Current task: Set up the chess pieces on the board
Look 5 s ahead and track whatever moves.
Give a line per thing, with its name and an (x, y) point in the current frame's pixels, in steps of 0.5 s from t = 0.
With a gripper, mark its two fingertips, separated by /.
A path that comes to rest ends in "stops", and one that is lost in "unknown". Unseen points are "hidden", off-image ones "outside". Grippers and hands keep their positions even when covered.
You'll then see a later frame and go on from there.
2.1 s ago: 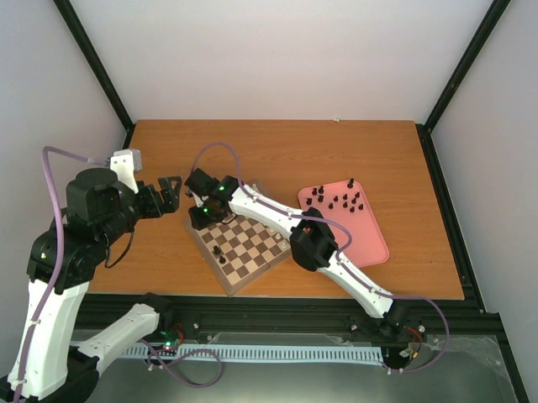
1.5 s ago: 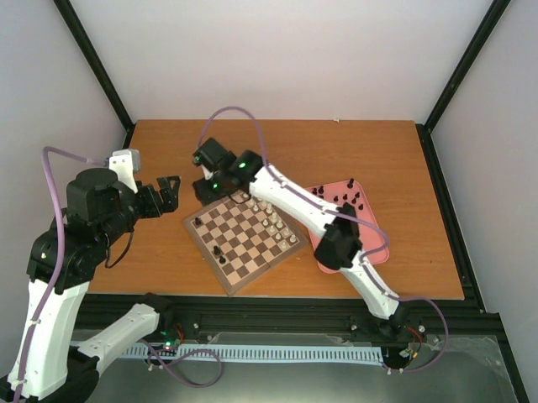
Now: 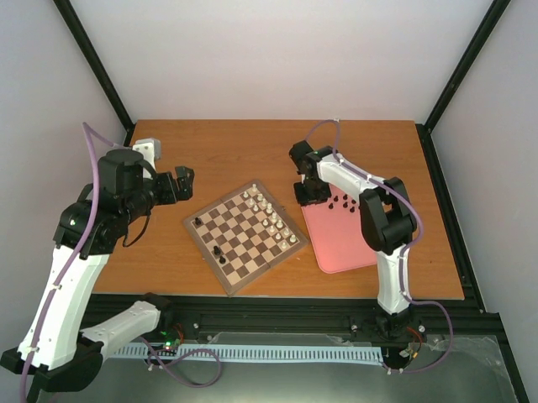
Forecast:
robot's left gripper: (156, 177)/(192, 173) (159, 175)/(194, 170) (160, 174)/(196, 169) (162, 173)/(198, 169) (159, 176)/(195, 171) (147, 180)/(183, 175) (141, 190)/(177, 184) (143, 196)/(179, 191) (145, 200)/(181, 195) stops
robot's right gripper: (305, 205)/(315, 203) (306, 204)/(315, 203) (308, 203)/(315, 202) (311, 202)/(313, 202) (286, 180)/(288, 180) (232, 196)/(234, 195) (205, 227)/(207, 226) (206, 230)/(208, 230) (203, 231)/(205, 230) stops

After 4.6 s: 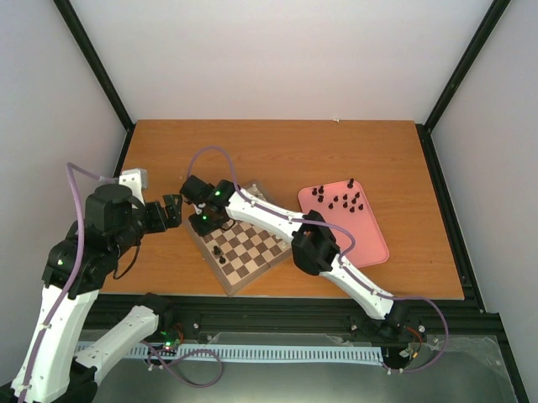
robot's left gripper: (145, 202)/(181, 197) (146, 202)/(182, 197) (145, 201)/(181, 197) (145, 200)/(181, 196) (149, 195)/(185, 190) (157, 188)/(193, 184) (160, 186)/(195, 180) (161, 184)/(196, 179) (161, 185)/(196, 179) (149, 184)/(185, 178) (139, 190)/(176, 184)
robot's right gripper: (201, 231)/(205, 229) (199, 232)/(207, 228) (196, 226)/(207, 221) (225, 180)/(241, 175) (313, 174)/(328, 174) (322, 181)/(334, 181) (319, 188)/(330, 188) (322, 188)/(324, 188) (319, 169)/(321, 169) (241, 190)/(243, 190) (209, 231)/(211, 230)

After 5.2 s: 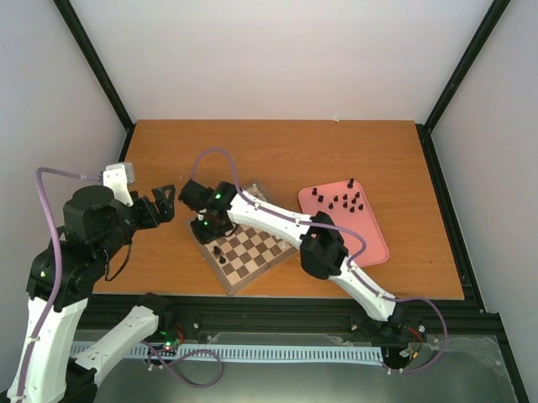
robot's left gripper: (137, 192)/(174, 187) (135, 196)/(172, 192) (135, 196)/(172, 192) (134, 196)/(172, 192) (134, 196)/(172, 192) (134, 196)/(172, 192) (135, 196)/(172, 192) (136, 195)/(174, 192) (143, 192)/(181, 188) (153, 183)/(189, 179) (158, 178)/(194, 173)
robot's right gripper: (206, 239)/(208, 238) (205, 238)/(208, 237) (207, 234)/(209, 233) (208, 233)/(210, 232) (207, 234)/(210, 233) (205, 235)/(211, 233) (201, 234)/(211, 230) (227, 190)/(244, 186) (333, 173)/(352, 174) (345, 182)/(361, 184) (348, 180)/(357, 181)

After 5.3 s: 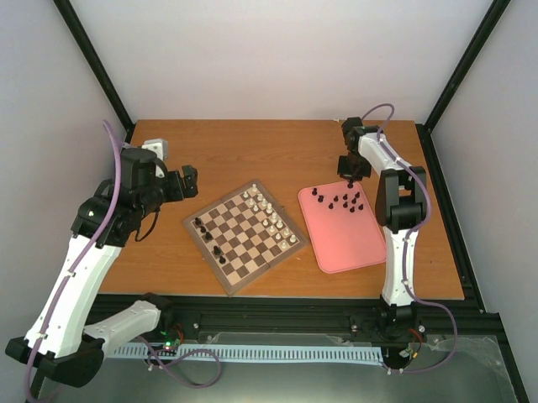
tall black chess piece: (351, 183) (349, 175) (258, 189) (220, 230) (214, 238) (212, 239) stops
robot's left gripper: (160, 176)/(196, 172) (158, 176)/(195, 172) (152, 181)/(188, 177) (146, 188)/(182, 183) (146, 190)/(182, 185) stops
robot's right gripper: (350, 181)/(353, 181) (347, 172)/(350, 173) (259, 184)/(262, 184) (218, 229)/(221, 228) (212, 237)/(215, 236) (208, 235)/(210, 234) (209, 239)/(212, 237) (209, 241)/(212, 239) (207, 242)/(215, 238) (203, 234)/(215, 227) (272, 179)/(290, 177)

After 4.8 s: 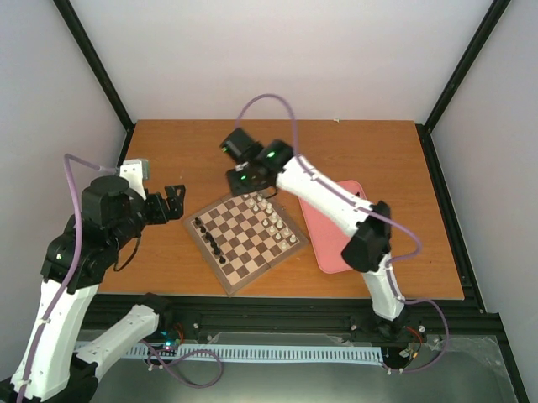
robot's left gripper: (148, 191)/(184, 187) (153, 189)/(189, 186) (160, 187)/(195, 185) (163, 184)/(198, 181) (164, 182)/(199, 179) (164, 182)/(199, 179) (165, 183)/(200, 178) (165, 182)/(200, 178) (162, 183)/(197, 178) (156, 186)/(191, 182) (146, 193)/(182, 190)
robot's right gripper: (233, 188)/(250, 184) (326, 190)/(343, 191) (321, 190)/(335, 190) (317, 190)/(330, 190) (314, 194)/(327, 194) (314, 200)/(326, 200) (318, 199)/(325, 199) (320, 200)/(322, 200) (315, 190)/(317, 190) (263, 220)/(265, 219) (233, 262)/(235, 261)

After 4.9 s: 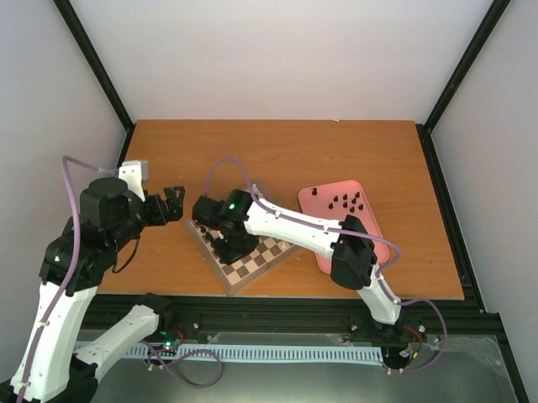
robot's right gripper: (234, 259)/(237, 257) (231, 270)/(233, 268) (229, 271)/(232, 270) (226, 270)/(229, 268) (223, 270)/(233, 264) (251, 205)/(271, 201) (300, 188)/(317, 187) (306, 191)/(321, 190) (310, 191)/(319, 191) (314, 195)/(318, 195) (313, 195)/(319, 195)

